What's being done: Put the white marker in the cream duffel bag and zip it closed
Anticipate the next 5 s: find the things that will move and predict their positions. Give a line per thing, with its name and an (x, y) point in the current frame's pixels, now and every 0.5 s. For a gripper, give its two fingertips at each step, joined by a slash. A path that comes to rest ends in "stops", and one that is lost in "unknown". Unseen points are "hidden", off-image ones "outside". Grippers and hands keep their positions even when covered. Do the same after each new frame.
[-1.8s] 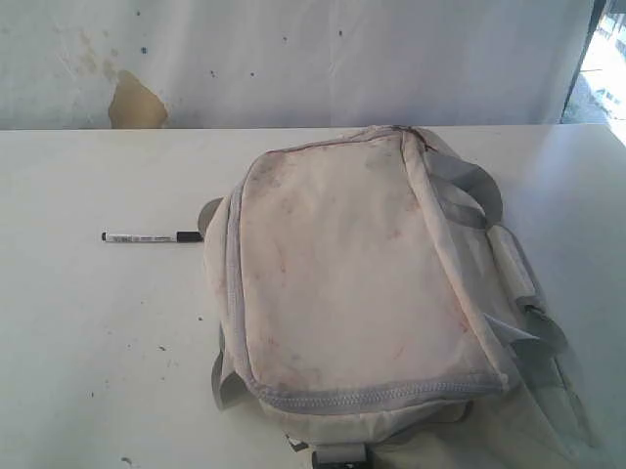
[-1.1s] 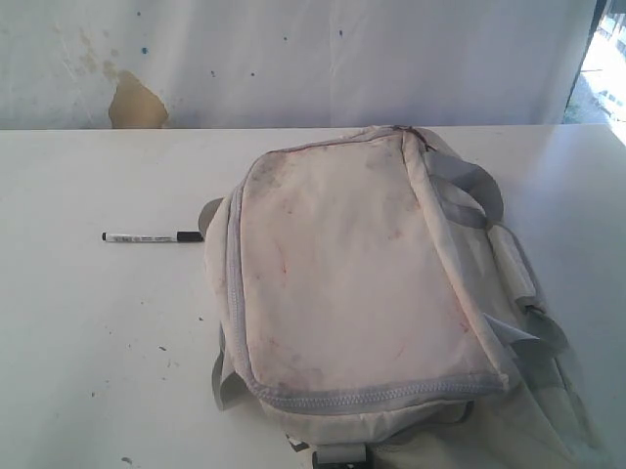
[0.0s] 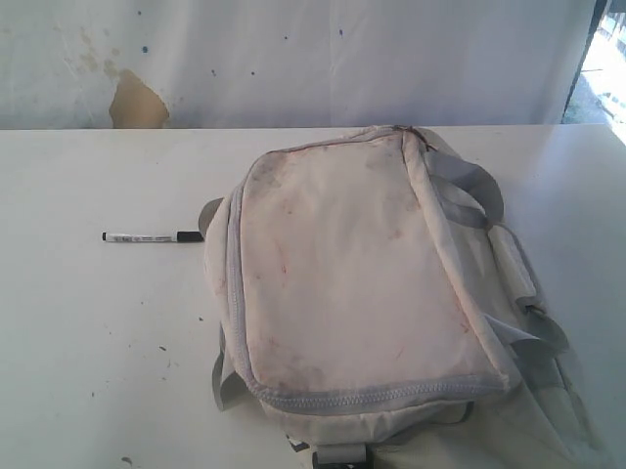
robot's left gripper: outside outside outside (32, 184)/(49, 184) (88, 167)/(111, 163) (93, 179)/(116, 176) (93, 179)/(116, 176) (93, 179)/(116, 176) (111, 172)/(133, 165) (208, 180)/(229, 172) (299, 154)/(337, 137)
robot's right gripper: outside outside (594, 171)/(621, 175) (469, 134)/(497, 139) (427, 129)/(452, 126) (415, 151)/(438, 146) (425, 153)/(427, 152) (410, 124)/(412, 124) (377, 143)/(408, 151) (429, 139)/(464, 150) (452, 161)/(475, 167)

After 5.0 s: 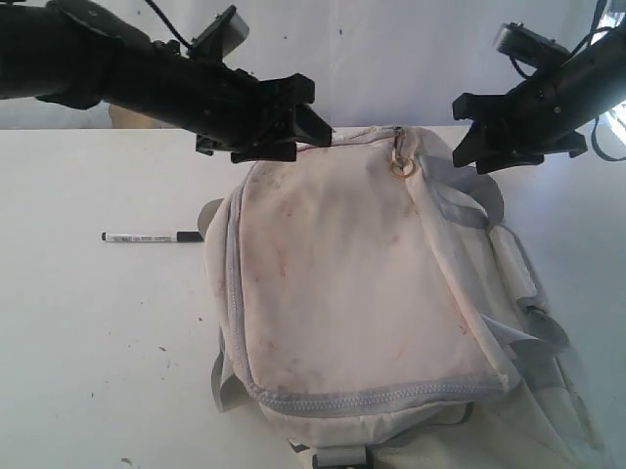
cream duffel bag: (385, 304) (385, 304) (385, 304) (385, 304) (386, 305) (383, 307) (377, 310) (369, 314) stops
robot's left gripper: (299, 154)/(337, 137) (358, 151)/(399, 139) (378, 145)/(418, 130) (379, 154)/(418, 140) (388, 163)/(414, 152) (391, 164)/(414, 153) (391, 162)/(392, 161) (384, 179)/(386, 179) (379, 189)/(391, 186) (380, 193)/(383, 193) (366, 152)/(368, 152)
robot's right gripper: (452, 161)/(475, 167) (455, 159)/(478, 164) (457, 157)/(480, 162) (474, 155)/(498, 161) (489, 151)/(512, 157) (488, 150)/(511, 157) (439, 156)/(457, 166) (433, 152)/(450, 161) (433, 153)/(450, 161) (433, 153)/(450, 162) (424, 147)/(445, 157)

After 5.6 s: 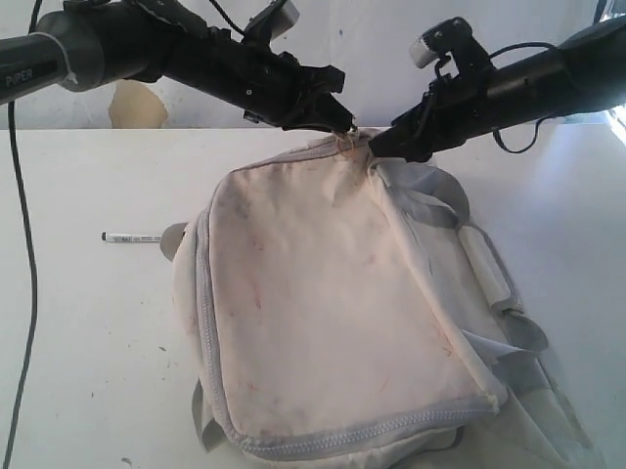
cream duffel bag: (360, 315) (356, 313) (356, 311) (370, 303) (392, 293) (405, 287) (412, 285) (411, 286) stops
robot's left gripper: (350, 123)/(352, 122) (354, 106)/(356, 106) (364, 94)/(366, 93) (339, 116)/(342, 116) (254, 115)/(256, 115) (239, 139)/(241, 139) (253, 188)/(255, 187) (262, 178)/(263, 178) (251, 188)/(252, 188) (264, 175)/(265, 174) (292, 180)/(293, 180)
robot's right gripper: (369, 151)/(391, 131) (366, 145)/(388, 121) (364, 150)/(386, 127) (376, 149)/(376, 148) (425, 145)/(426, 145) (444, 142)/(445, 142) (453, 131)/(455, 132) (375, 112)/(401, 113) (293, 103)/(329, 121) (278, 130)/(312, 145) (277, 132)/(310, 148)

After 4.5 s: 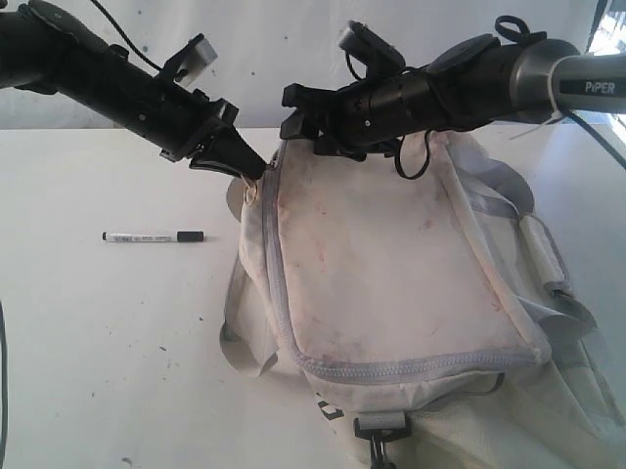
robot's left gripper: (264, 175)/(265, 174) (292, 180)/(293, 180) (276, 198)/(277, 198) (264, 232)/(265, 232) (248, 275)/(249, 275) (240, 353)/(241, 352) (246, 340)/(271, 328) (191, 324)/(230, 325) (125, 310)/(171, 322) (110, 270)/(159, 281) (90, 223)/(133, 229)
robot's right gripper: (278, 130)/(312, 145) (277, 132)/(310, 148) (297, 136)/(299, 137) (315, 112)/(317, 113) (313, 113)/(315, 114) (311, 118)/(313, 119) (306, 122)/(307, 123) (297, 138)/(299, 139) (328, 138)/(330, 139) (407, 160)/(409, 161) (467, 176)/(469, 177)

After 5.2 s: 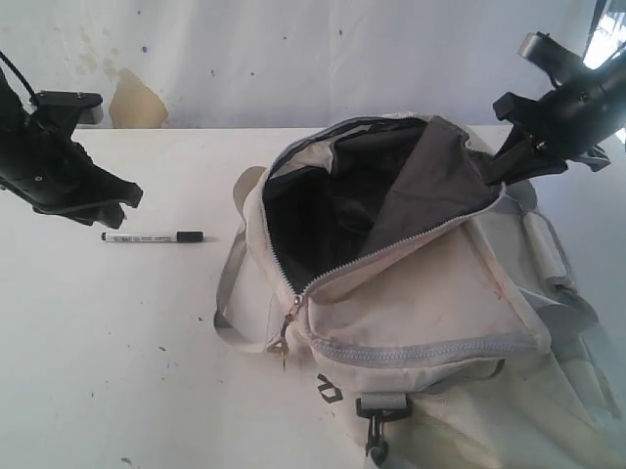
white marker with black cap: (153, 237) (153, 237) (153, 237) (153, 237) (151, 241) (147, 245) (162, 218) (192, 170) (230, 145) (292, 155) (320, 149)
robot's left gripper: (97, 220)/(124, 224) (89, 220)/(137, 227) (108, 207)/(145, 231) (127, 207)/(161, 229) (136, 225)/(165, 250) (148, 241)/(155, 247) (150, 215)/(157, 220) (189, 164)/(198, 164) (239, 144)/(247, 142) (300, 156)/(309, 156) (322, 143)/(332, 146)
robot's right gripper: (487, 182)/(489, 183) (509, 186)/(511, 186) stops

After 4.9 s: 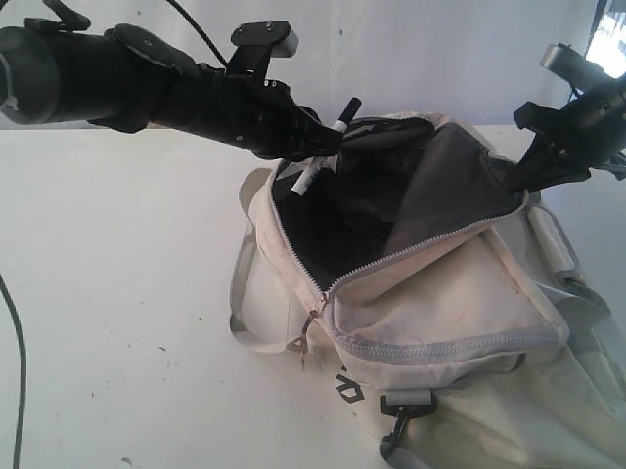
white marker with black cap: (326, 148) (313, 154) (327, 172) (340, 204) (343, 230) (333, 240) (319, 247) (314, 249) (314, 249) hidden hidden
robot's left gripper: (326, 144)/(336, 147) (308, 157)/(318, 160) (329, 163)/(339, 163) (346, 191)/(355, 193) (349, 198)/(362, 204) (340, 196)/(377, 212) (287, 159)/(324, 181) (198, 194)/(207, 198) (169, 239)/(169, 239) (168, 243)/(168, 243) (167, 245)/(167, 245)
robot's right gripper: (508, 190)/(510, 190) (508, 190)/(510, 191) (508, 190)/(510, 191) (508, 190)/(510, 191) (508, 190)/(510, 191) (508, 190)/(510, 191) (501, 183)/(503, 184) (467, 139)/(469, 140) (404, 93)/(406, 95) (335, 104)/(350, 116) (305, 113)/(348, 146)

